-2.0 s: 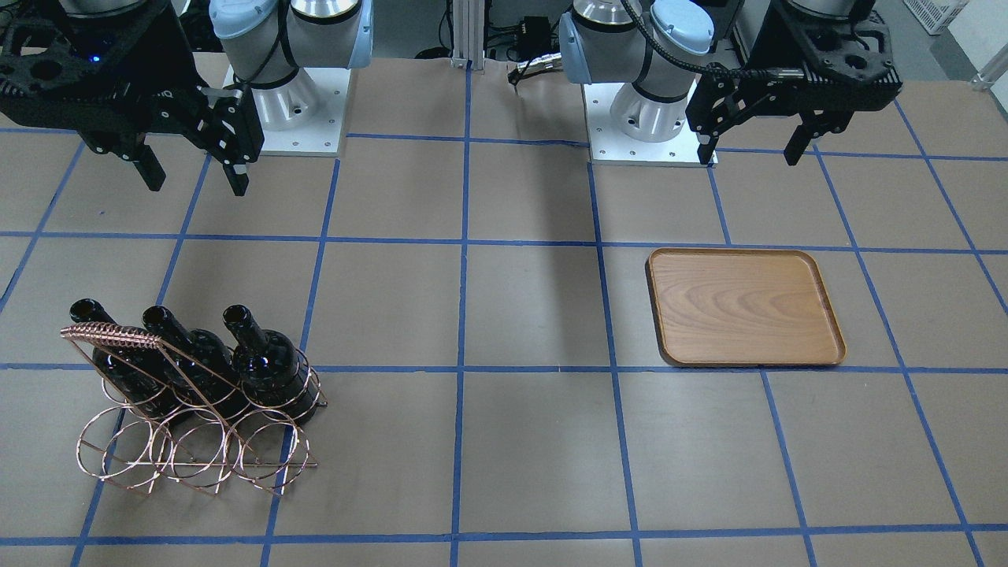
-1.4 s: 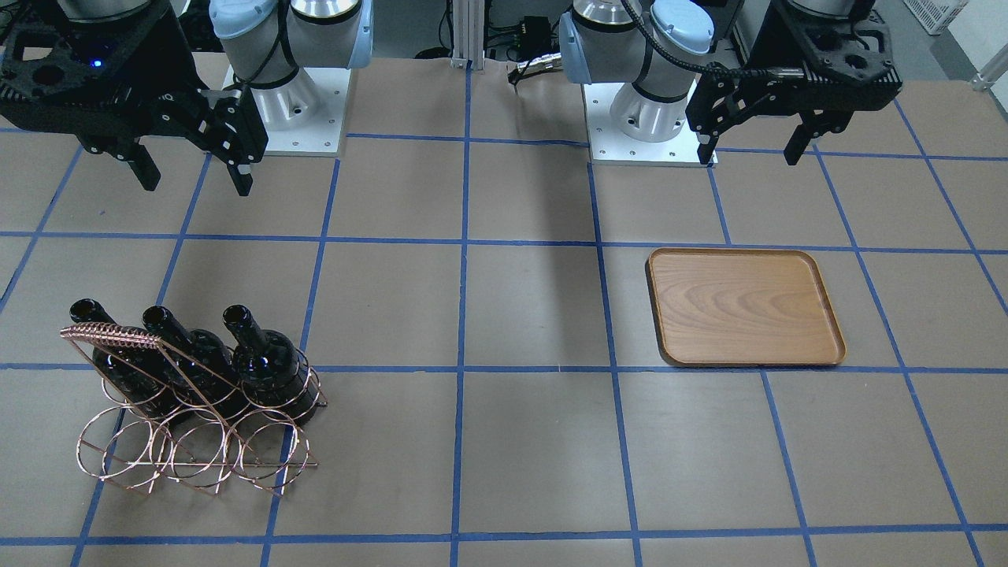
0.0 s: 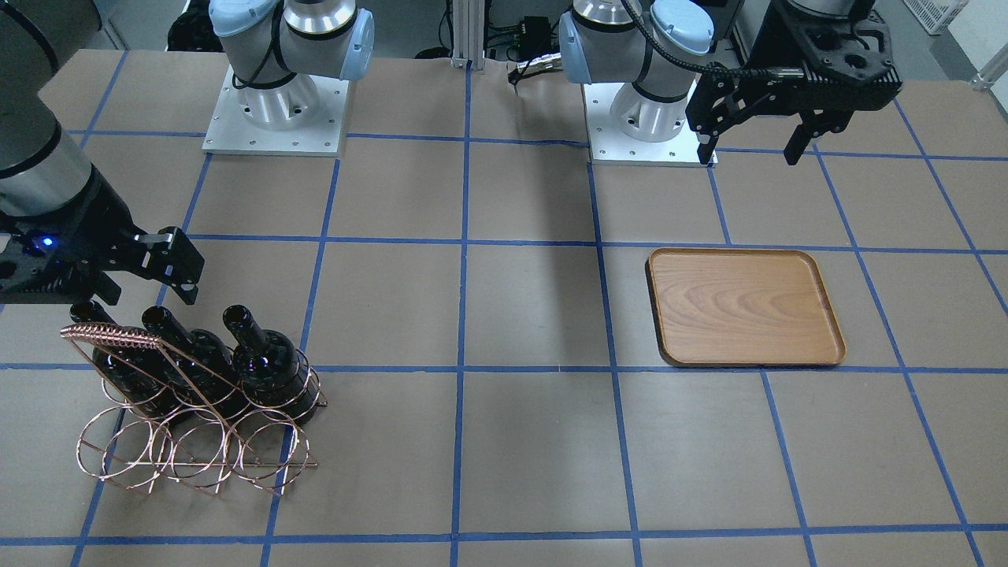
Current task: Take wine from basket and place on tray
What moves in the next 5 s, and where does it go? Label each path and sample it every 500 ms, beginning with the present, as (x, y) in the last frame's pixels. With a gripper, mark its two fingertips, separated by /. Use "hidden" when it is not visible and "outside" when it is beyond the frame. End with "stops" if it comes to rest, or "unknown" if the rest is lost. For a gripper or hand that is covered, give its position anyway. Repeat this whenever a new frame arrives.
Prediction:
dark wine bottle: (198, 365) (198, 365) (197, 364) (194, 361) (197, 351) (274, 267) (358, 233) (450, 276) (479, 293) (482, 300) (484, 308)
robot's right gripper: (190, 300)/(121, 300) (193, 321)/(135, 321) (195, 327)/(143, 327) (185, 328)/(153, 328) (156, 308)/(127, 308) (160, 175)/(127, 172) (394, 173)/(366, 168) (482, 228)/(457, 225) (493, 250)/(470, 247) (501, 262)/(467, 257) (447, 241)/(368, 238)

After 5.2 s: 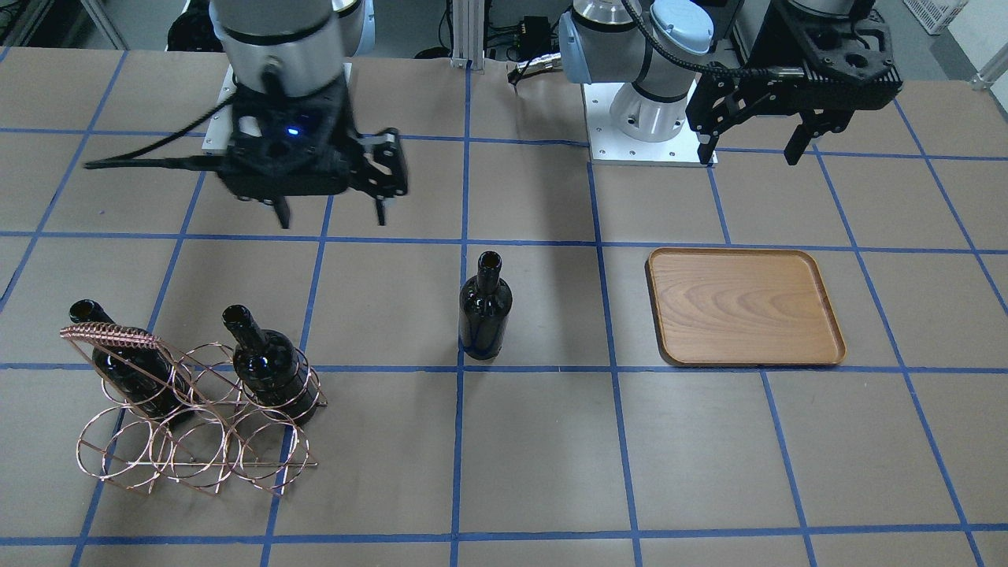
dark wine bottle: (485, 310) (485, 310) (485, 310) (485, 310) (485, 310) (485, 310) (485, 310) (485, 308) (551, 294) (642, 275) (734, 256)
robot's left gripper: (784, 161)/(705, 161) (783, 162)/(704, 161) (779, 165)/(700, 165) (720, 199)/(643, 201) (604, 237)/(529, 242) (550, 271)/(478, 275) (517, 270)/(453, 271) (498, 264)/(473, 265) (528, 251)/(503, 251) (690, 231)/(664, 231) (812, 208)/(787, 207)
robot's right gripper: (368, 217)/(281, 219) (280, 182)/(190, 188) (276, 182)/(187, 188) (277, 182)/(187, 187) (281, 183)/(193, 189) stops

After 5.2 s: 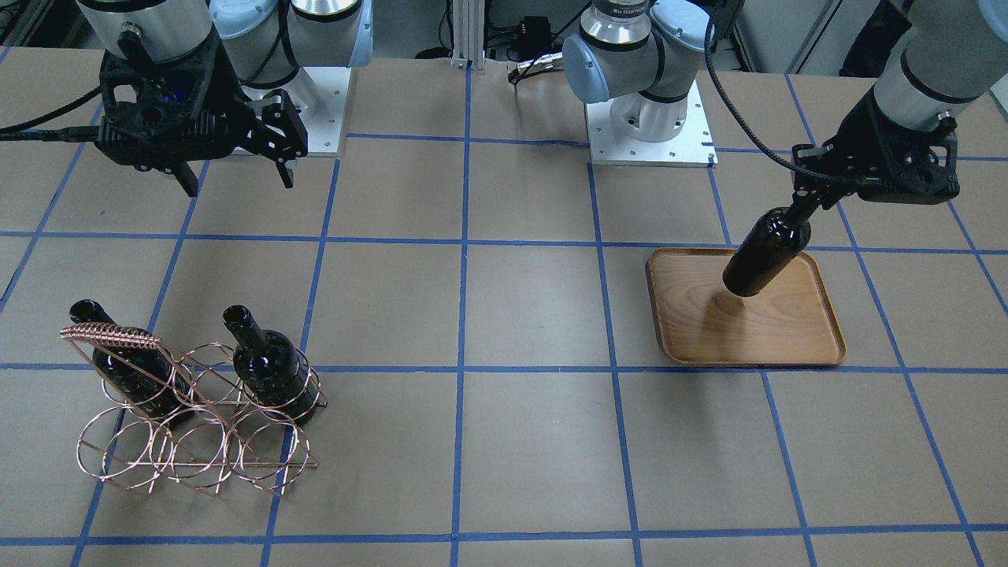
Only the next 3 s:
robot's left gripper: (821, 202)/(798, 200) (826, 208)/(804, 207) (830, 220)/(808, 219) (849, 219)/(797, 217) (871, 193)/(802, 194) (778, 160)/(701, 166) (735, 177)/(655, 184)

